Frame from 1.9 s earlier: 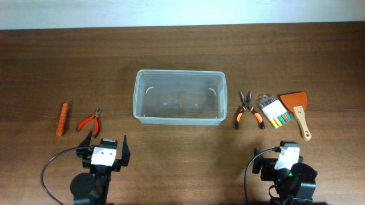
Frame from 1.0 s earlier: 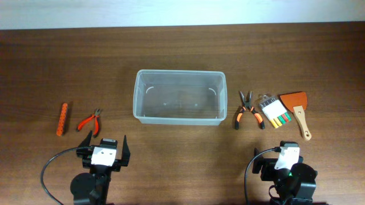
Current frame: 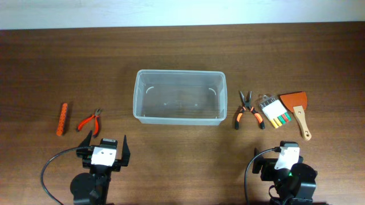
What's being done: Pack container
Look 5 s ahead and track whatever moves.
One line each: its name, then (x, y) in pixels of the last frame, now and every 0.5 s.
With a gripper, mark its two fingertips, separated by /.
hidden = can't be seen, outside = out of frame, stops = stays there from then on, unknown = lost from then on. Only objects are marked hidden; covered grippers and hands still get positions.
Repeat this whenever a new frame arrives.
robot's left gripper: (93, 131)/(124, 136) (93, 131)/(124, 136) (93, 131)/(124, 136) (93, 131)/(124, 136) (94, 131)/(125, 136) (106, 129)/(136, 138) (94, 112)/(127, 118) (97, 86)/(126, 86) (97, 101)/(124, 99) stops
robot's right gripper: (256, 149)/(284, 150) (256, 149)/(284, 150) (256, 149)/(284, 150) (256, 149)/(284, 150) (256, 149)/(284, 150) (250, 141)/(278, 138) (258, 119)/(286, 121) (280, 87)/(312, 93) (304, 105)/(332, 109) (294, 114)/(320, 114) (293, 112)/(316, 112)

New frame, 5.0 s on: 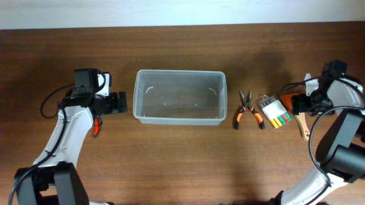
orange scraper with wooden handle: (296, 110) (295, 110) (297, 110) (297, 110) (297, 110) (293, 103) (272, 54) (186, 68) (185, 86) (184, 96) (185, 96)
robot's right gripper: (293, 112)/(316, 112) (291, 113)/(310, 113) (292, 115)/(306, 115) (294, 116)/(307, 116) (297, 116)/(304, 116) (292, 107)/(298, 108) (267, 57)/(272, 56) (188, 75)/(190, 70) (187, 92)/(188, 85) (199, 85)/(207, 59) (283, 53)/(314, 49)

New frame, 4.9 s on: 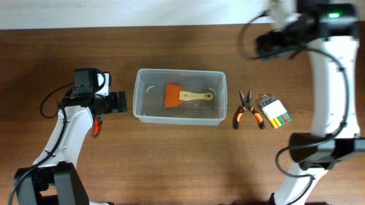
pack of coloured screwdrivers: (274, 111) (275, 111) (275, 111) (276, 110) (278, 109) (259, 100) (209, 79) (194, 99) (198, 108) (200, 112) (200, 112)
robot's right gripper: (263, 50)/(292, 38) (276, 83)/(300, 79) (270, 113)/(293, 106) (266, 116)/(287, 109) (268, 113)/(283, 109) (275, 89)/(290, 88) (202, 67)/(214, 56) (193, 111)/(196, 98) (199, 118)/(201, 95) (195, 75)/(211, 49) (253, 73)/(282, 73)

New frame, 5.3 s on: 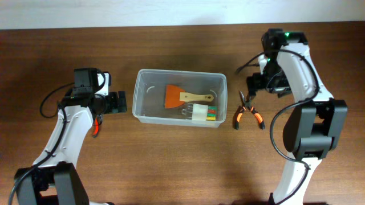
orange and black long-nose pliers: (249, 111) (249, 111) (249, 111) (250, 110) (251, 109) (264, 107) (252, 60) (178, 87) (166, 104) stops
robot's right gripper: (252, 99)/(276, 96) (247, 117)/(265, 112) (250, 118)/(263, 115) (253, 119)/(261, 117) (257, 117)/(259, 117) (269, 116)/(270, 116) (261, 63)/(261, 63) (186, 85)/(186, 84) (174, 98)/(173, 95) (185, 105)/(191, 80) (249, 44)/(281, 37)

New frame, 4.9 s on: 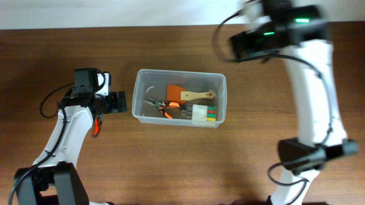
small red cutting pliers: (91, 121) (91, 121) (91, 121) (91, 121) (91, 121) (91, 121) (91, 121) hidden hidden (162, 97) (161, 95)
robot's left gripper: (97, 103)/(124, 100) (89, 116)/(116, 115) (84, 126)/(112, 123) (84, 126)/(110, 121) (86, 127)/(108, 123) (93, 124)/(101, 123) (93, 122)/(93, 122) (128, 50)/(128, 50) (161, 93)/(161, 94) (154, 84)/(166, 105) (99, 68)/(126, 84)
robot's right gripper: (236, 48)/(266, 38) (296, 44)/(327, 53) (307, 45)/(338, 57) stops

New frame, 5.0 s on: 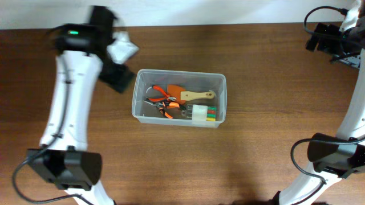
orange bit holder strip: hidden hidden (63, 119) (63, 119) (62, 118) (93, 77) (162, 72) (195, 101) stops
robot's left gripper: (99, 68)/(126, 84) (50, 104)/(79, 102) (47, 122)/(75, 118) (56, 122)/(73, 122) (63, 120)/(64, 120) (76, 58)/(79, 59) (177, 79)/(177, 83) (195, 92)/(195, 105) (178, 58)/(190, 82) (64, 31)/(105, 41) (26, 45)/(69, 45)
robot's right gripper: (307, 44)/(338, 56) (307, 44)/(338, 56) (307, 44)/(338, 56) (307, 44)/(338, 56) (307, 44)/(338, 56) (307, 44)/(338, 56) (307, 44)/(338, 56) (307, 44)/(338, 56) (307, 44)/(338, 56) (307, 44)/(338, 56) (297, 43)/(328, 53)

